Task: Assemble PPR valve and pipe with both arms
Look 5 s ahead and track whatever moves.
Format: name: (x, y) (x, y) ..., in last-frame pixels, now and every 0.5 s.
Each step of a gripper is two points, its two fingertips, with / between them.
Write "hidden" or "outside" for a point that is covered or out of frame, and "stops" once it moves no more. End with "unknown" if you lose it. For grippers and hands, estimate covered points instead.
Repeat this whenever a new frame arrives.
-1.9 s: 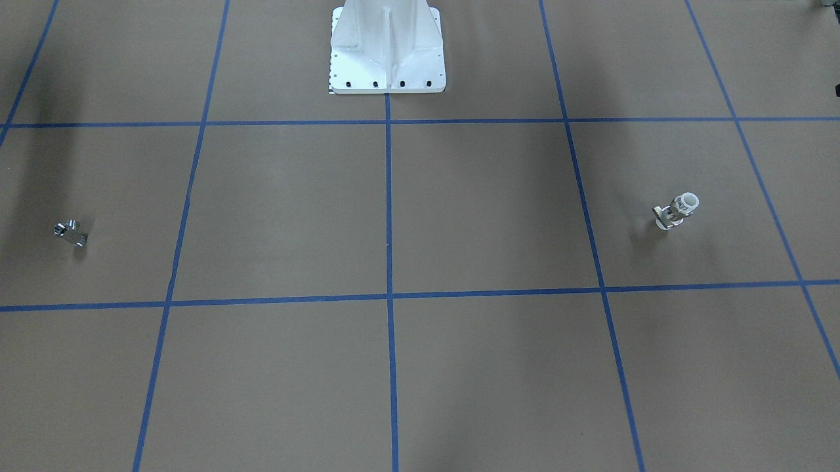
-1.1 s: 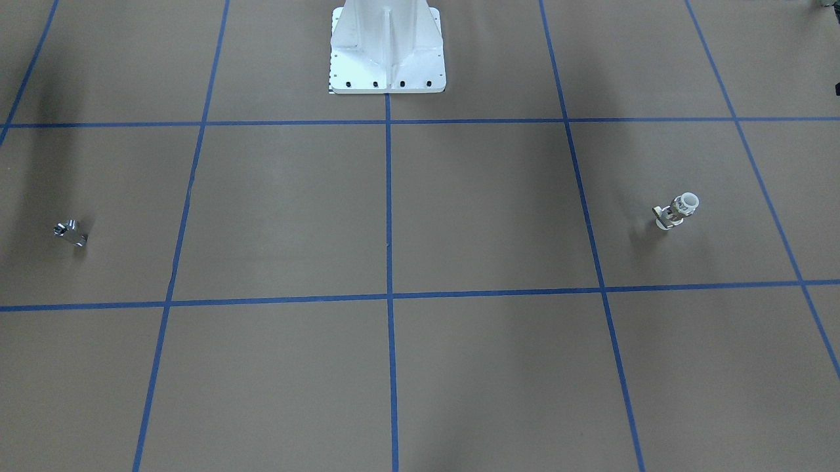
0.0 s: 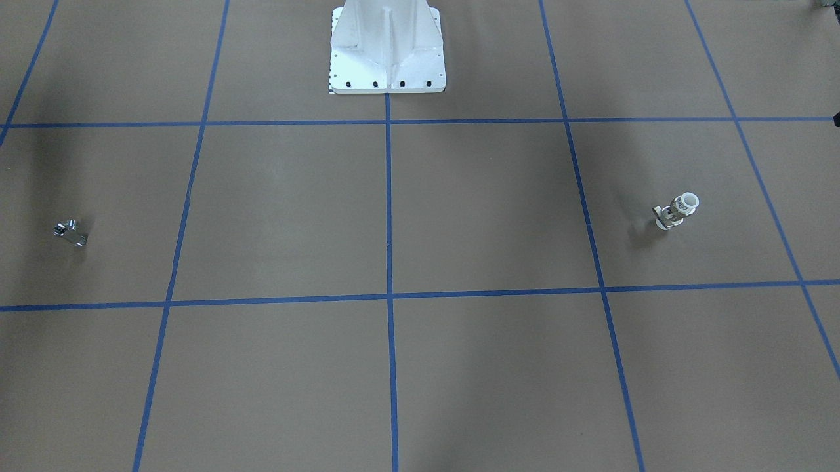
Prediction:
white PPR valve: (676, 211) (676, 211) (676, 211) (676, 211) (676, 211) (676, 211) (676, 211) (674, 210) (633, 207) (557, 202) (482, 197)
robot's left gripper: outside/(838, 124) (806, 165)/(757, 141) (742, 186)/(694, 169) (732, 212)/(686, 197) (714, 214)/(670, 199) (702, 213)/(661, 198) (692, 213)/(664, 203) (689, 213)/(665, 205) (677, 208)/(656, 200) (614, 210)/(592, 204) (507, 200)/(484, 197)

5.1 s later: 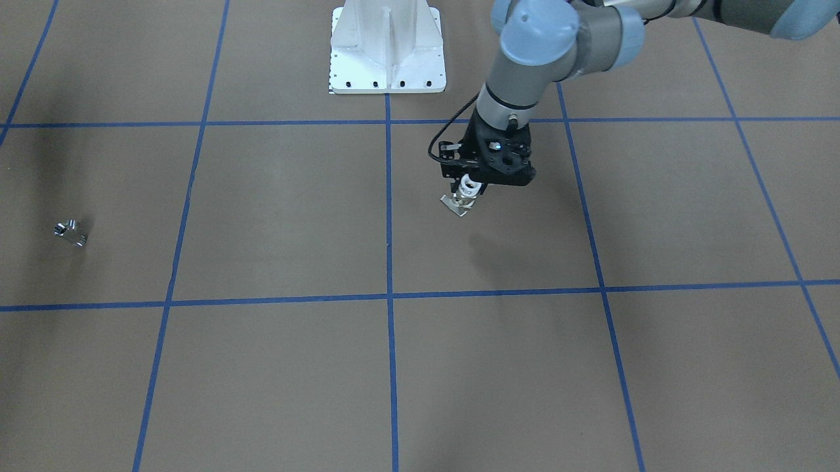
white PPR valve: (463, 195) (404, 213) (392, 216) (387, 216) stops
robot's left gripper: (481, 195)/(457, 193) (416, 208)/(392, 209) (405, 215)/(382, 216) (400, 213)/(377, 214) (398, 212)/(375, 212) (408, 209)/(366, 210) (408, 192)/(359, 190) (496, 138)/(442, 129) (709, 129)/(647, 114) outside/(813, 99) outside/(828, 92)
robot's right gripper: outside outside outside outside outside outside outside outside outside (55, 193)/outside (66, 224)/(13, 231)

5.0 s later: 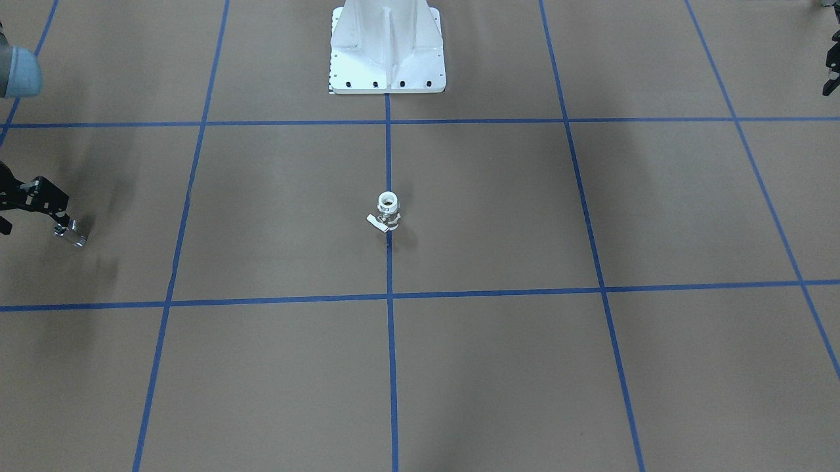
small chrome pipe fitting: (71, 233) (71, 233) (71, 233) (72, 233) (77, 231) (83, 229) (148, 212) (234, 190) hidden hidden hidden
robot's left gripper: outside/(828, 92) outside/(829, 93) outside/(830, 94) outside/(830, 94) outside/(829, 94) outside/(830, 96) outside outside stops
robot's right gripper: (65, 223)/(12, 231) (88, 226)/(38, 233) (90, 239)/(61, 243) (91, 242)/(62, 246) (86, 241)/(64, 244) (91, 238)/(77, 241) (127, 229)/(112, 232) (232, 202)/(216, 203) (336, 186)/(320, 184) (384, 192)/(368, 188) (391, 194)/(376, 190)

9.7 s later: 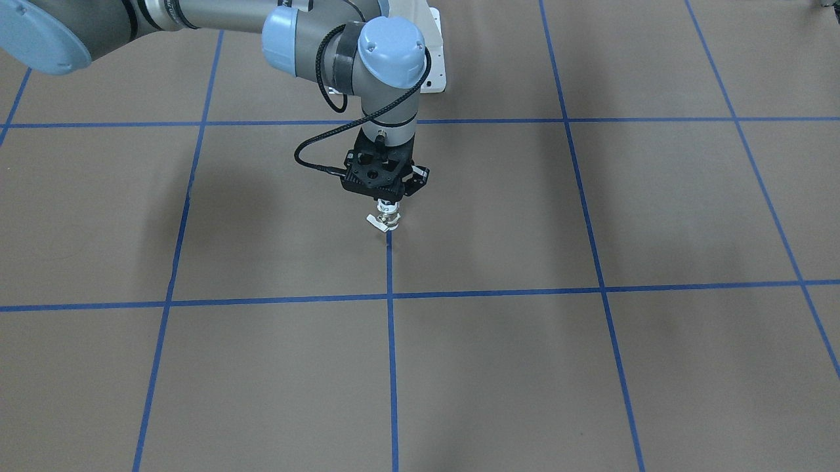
robot's right gripper: (392, 204)/(378, 200) (394, 204)/(375, 200) (399, 204)/(371, 198) (408, 198)/(358, 189) (304, 203)/(248, 198) (145, 228)/(77, 232) (8, 217)/outside outside outside outside outside

